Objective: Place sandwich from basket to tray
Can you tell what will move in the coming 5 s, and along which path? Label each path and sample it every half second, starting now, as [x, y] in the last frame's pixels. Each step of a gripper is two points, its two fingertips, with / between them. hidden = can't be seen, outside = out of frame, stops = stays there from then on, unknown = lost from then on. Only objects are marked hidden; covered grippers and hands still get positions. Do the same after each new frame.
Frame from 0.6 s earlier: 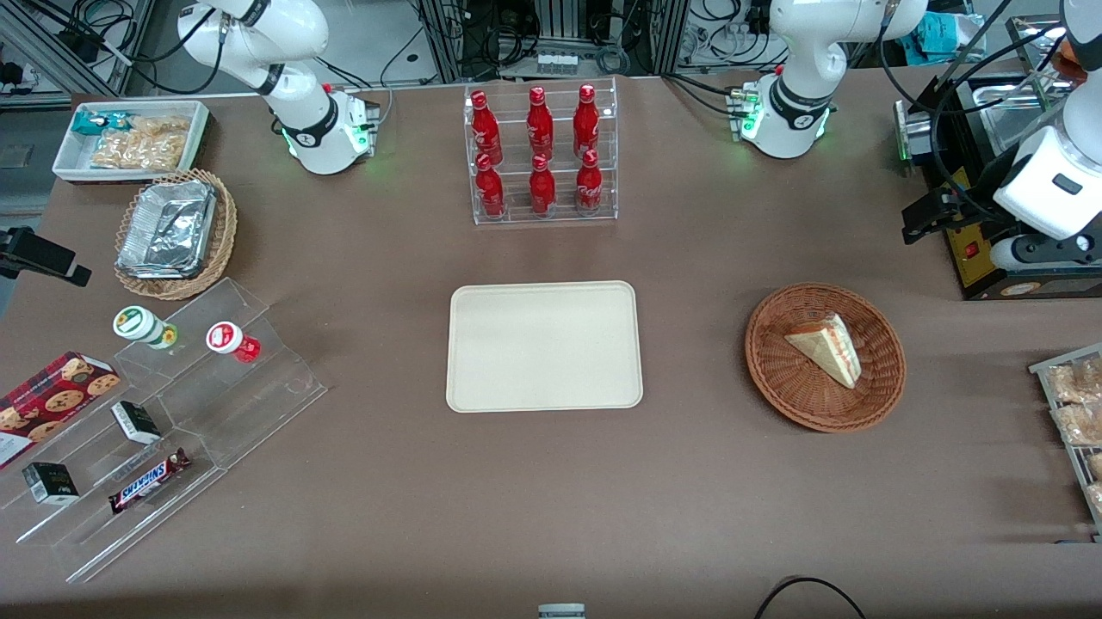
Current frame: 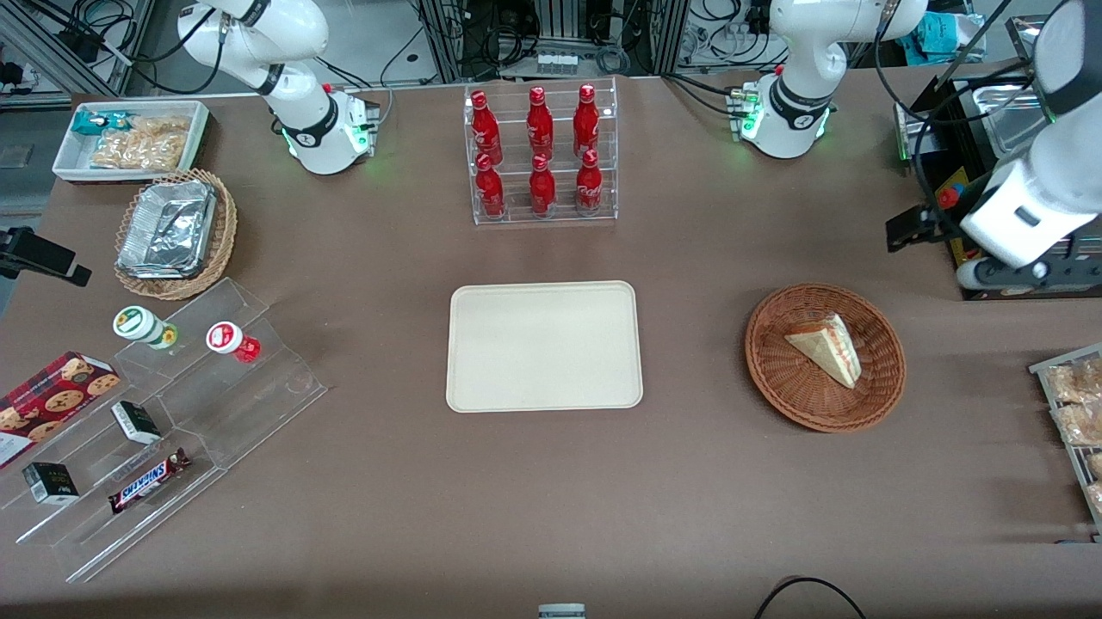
wrapped triangular sandwich: [828, 349] [828, 349] [828, 349] [828, 353] [828, 356] [813, 345] [749, 341] [660, 345] [577, 349] [564, 348] [551, 348]
right gripper: [892, 248]/[890, 225] [868, 283]/[871, 267] [843, 319]/[852, 309] [825, 345]/[839, 337] [822, 349]/[838, 340] [807, 336]/[825, 327] [741, 334]/[761, 328] [651, 344]/[672, 341] [567, 352]/[589, 352] [554, 350]/[576, 350] [540, 349]/[563, 347]

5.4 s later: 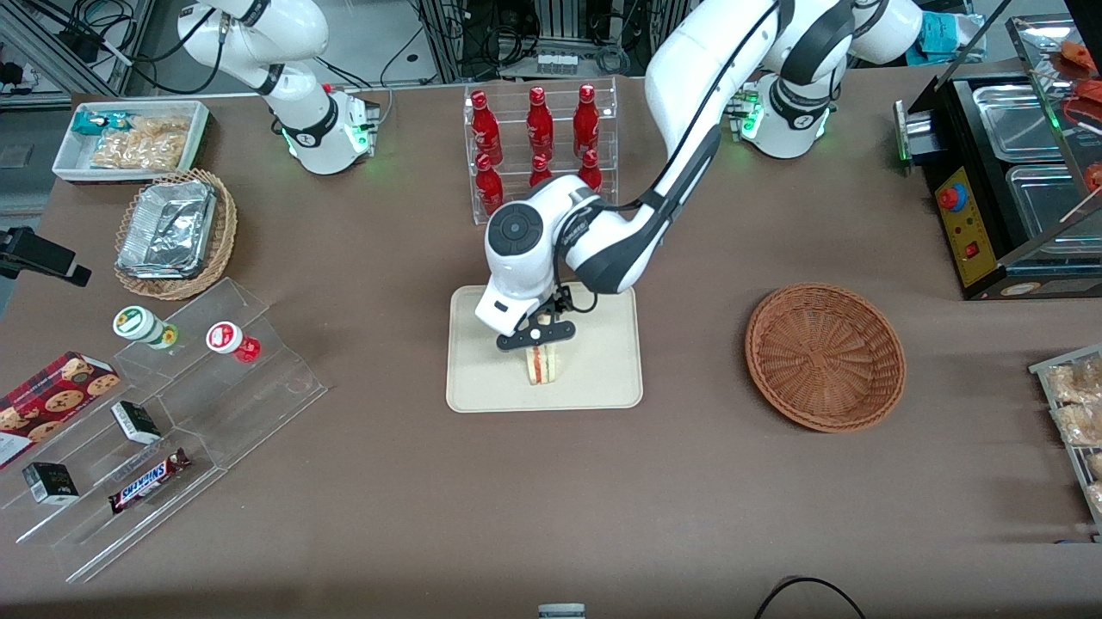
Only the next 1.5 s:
right gripper: [530, 347]/[553, 346] [573, 340]/[595, 337] [699, 338]/[722, 335] [802, 309]/[821, 304]

